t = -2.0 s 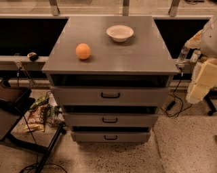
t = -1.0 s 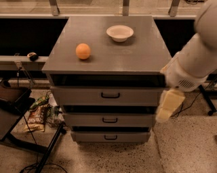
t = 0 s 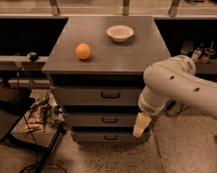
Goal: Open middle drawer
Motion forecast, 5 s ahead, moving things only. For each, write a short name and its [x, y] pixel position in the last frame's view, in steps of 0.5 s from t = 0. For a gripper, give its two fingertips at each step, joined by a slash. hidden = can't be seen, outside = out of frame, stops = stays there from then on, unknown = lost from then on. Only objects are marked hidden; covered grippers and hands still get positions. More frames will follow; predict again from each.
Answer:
robot gripper: [137, 136]/[135, 132] [138, 138]/[136, 135] [136, 139]/[135, 136] [138, 140]/[137, 136] [140, 140]/[139, 137] [141, 140]/[140, 137] [142, 140]/[141, 137] [142, 139]/[141, 135] [142, 137]/[141, 134] stops

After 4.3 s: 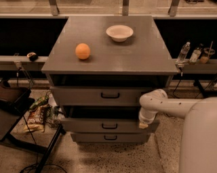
grey drawer with black handle: [110, 122] [110, 123] [110, 123] [110, 124] [110, 123] [110, 123] [110, 126] [110, 129] stops
robot gripper: [142, 136]/[141, 133] [142, 136]/[141, 134] [142, 137]/[141, 134] [142, 138]/[141, 135] [141, 140]/[140, 136] [145, 147]/[144, 144] [147, 151]/[146, 148] stops

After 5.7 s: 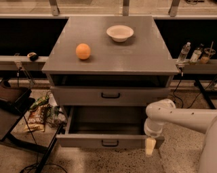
grey drawer with black handle: [110, 128] [110, 129] [110, 132] [110, 137] [110, 142] [110, 142] [110, 143] [110, 146] [110, 147] [110, 149] [110, 151]
robot gripper: [149, 156]/[147, 152] [149, 162]/[148, 158] [147, 166]/[146, 162] [150, 169]/[149, 168] [153, 172]/[152, 172] [153, 172]/[152, 172] [153, 172]/[152, 172] [154, 172]/[153, 172] outside outside outside

